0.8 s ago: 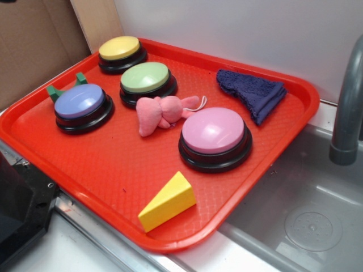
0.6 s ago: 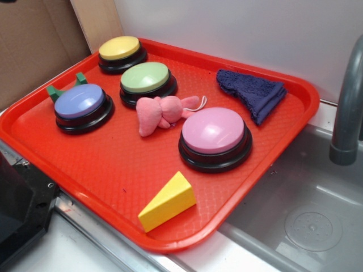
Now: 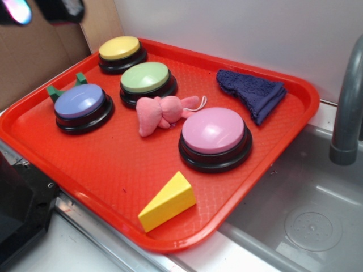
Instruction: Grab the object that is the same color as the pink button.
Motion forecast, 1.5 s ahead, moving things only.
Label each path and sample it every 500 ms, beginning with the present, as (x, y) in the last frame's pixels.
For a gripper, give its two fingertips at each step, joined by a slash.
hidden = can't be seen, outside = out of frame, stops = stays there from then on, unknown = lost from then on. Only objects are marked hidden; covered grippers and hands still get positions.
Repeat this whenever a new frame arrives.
robot's right gripper: (36, 35)/(78, 33) (103, 88)/(150, 76) (130, 117)/(174, 108) (137, 130)/(180, 122)

